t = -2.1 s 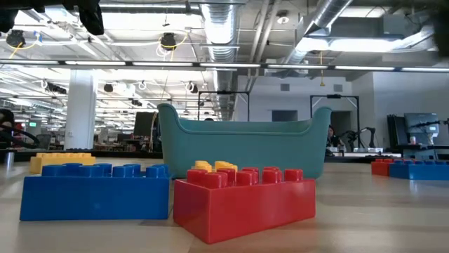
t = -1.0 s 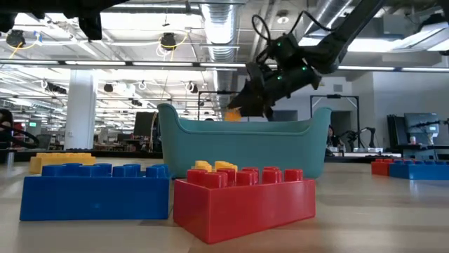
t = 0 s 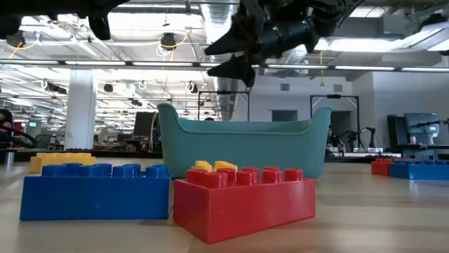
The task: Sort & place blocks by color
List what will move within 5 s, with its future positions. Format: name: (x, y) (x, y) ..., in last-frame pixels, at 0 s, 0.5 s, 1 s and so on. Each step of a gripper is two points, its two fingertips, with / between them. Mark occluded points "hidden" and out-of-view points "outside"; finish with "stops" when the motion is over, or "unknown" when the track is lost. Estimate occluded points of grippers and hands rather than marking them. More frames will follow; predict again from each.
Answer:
blue block: (95, 193) (95, 193) (95, 193) (95, 193) (95, 193) (95, 193) (95, 193) (95, 193) (95, 193) (95, 193) (116, 192)
robot's left gripper: outside outside outside outside outside (145, 20)/(144, 14) (154, 49)/(153, 38) (160, 69)/(154, 55) (151, 78)/(124, 55) (145, 137)/(83, 104) (120, 189)/(83, 207)
robot's right gripper: (206, 53)/(209, 74) (175, 32)/(179, 57) (175, 22)/(179, 48) (222, 15)/(227, 38) (274, 38)/(281, 56) (294, 43)/(303, 56) (299, 37)/(307, 50) (301, 38)/(308, 50) (301, 39)/(308, 51) (303, 30)/(309, 46) (300, 22)/(306, 41)

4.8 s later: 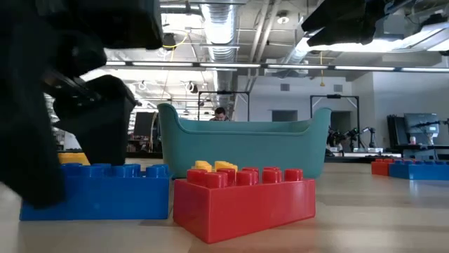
blue block: (95, 193) (148, 192) (152, 190) (148, 190) (144, 190) (163, 162) (198, 113) (233, 65) (240, 129) hidden hidden
robot's left gripper: (122, 188)/(65, 201) (105, 193)/(100, 195) (130, 121)/(125, 120) (178, 150)/(118, 165) (180, 163)/(122, 175) (164, 203)/(114, 226) (159, 116)/(142, 113) (237, 69)/(238, 68) (235, 87)/(240, 83) (199, 30)/(202, 22) outside
robot's right gripper: (302, 29)/(308, 45) (303, 15)/(308, 37) (305, 12)/(308, 34) (305, 12)/(308, 34) (305, 11)/(309, 34) (306, 12)/(308, 34) (306, 13)/(308, 33) (303, 15)/(307, 35) (303, 15)/(307, 35) (301, 10)/(305, 31) (290, 12)/(298, 33)

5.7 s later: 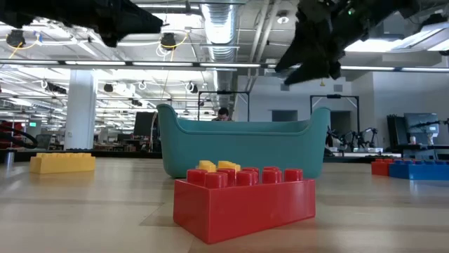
robot's left gripper: (162, 29)/(164, 24) (147, 17)/(147, 12) (147, 29)/(147, 25) (147, 29)/(147, 24) (147, 28)/(147, 23) (146, 30)/(147, 25) (145, 38)/(146, 33) stops
robot's right gripper: (274, 70)/(285, 83) (307, 104)/(317, 109) (357, 124)/(365, 126) (405, 130)/(414, 128) (399, 135)/(413, 135) (393, 137)/(410, 137) (385, 145)/(403, 145) (388, 154)/(407, 153) (404, 161)/(422, 159) (395, 149)/(413, 151) (405, 155)/(423, 156)

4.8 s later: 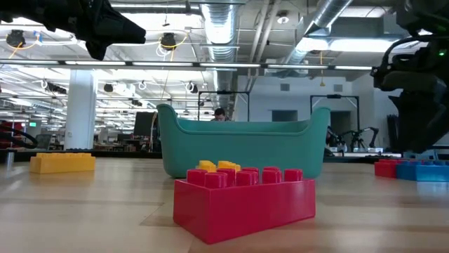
red block: (394, 169) (390, 168) (376, 167) (368, 167) stops
robot's right gripper: (400, 150)/(417, 151) (408, 170)/(426, 165) (369, 152)/(390, 154) (369, 149)/(385, 150) (367, 154)/(382, 154) (371, 156)/(385, 155) (375, 157)/(386, 156) (376, 158)/(382, 156) (368, 159)/(375, 156) (363, 166)/(368, 164) (368, 181)/(372, 175)

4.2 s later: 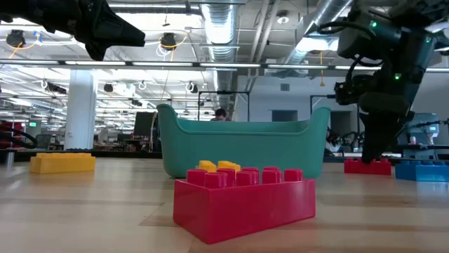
red block: (368, 167) (368, 167) (368, 167) (354, 151) (321, 114) (265, 32) (234, 11) (216, 4) (215, 4) hidden hidden
robot's left gripper: (144, 41)/(144, 36) (144, 41)/(144, 37) (144, 41)/(144, 37) (144, 40)/(143, 34) (144, 23)/(139, 13) (170, 4)/outside outside (218, 18)/outside outside outside outside
robot's right gripper: (362, 162)/(368, 162) (366, 175)/(370, 171) (367, 178)/(372, 175) (362, 169)/(365, 168) (316, 118)/(320, 122) (258, 29)/(262, 43) (227, 1)/(230, 19) outside/(207, 4) outside/(208, 5) outside outside

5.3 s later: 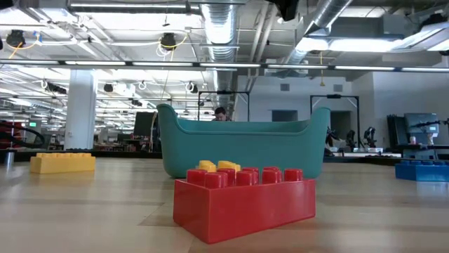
yellow block: (62, 163) (62, 163) (62, 163) (62, 163) (73, 154) (103, 136) (166, 126) (228, 117) hidden hidden hidden
robot's left gripper: outside outside (104, 76)/(97, 64) (101, 136)/(103, 137) (81, 172)/(80, 180) (125, 120)/(125, 121) (204, 70)/(205, 65) (230, 100)/(235, 92) (219, 72)/(220, 56) (169, 14)/outside (168, 14)/outside
robot's right gripper: outside outside outside outside/(235, 2) outside/(243, 3) outside/(245, 15) outside/(256, 28) outside/(258, 28) (288, 58)/(303, 72) (402, 116)/(395, 112) (402, 130)/(388, 131)

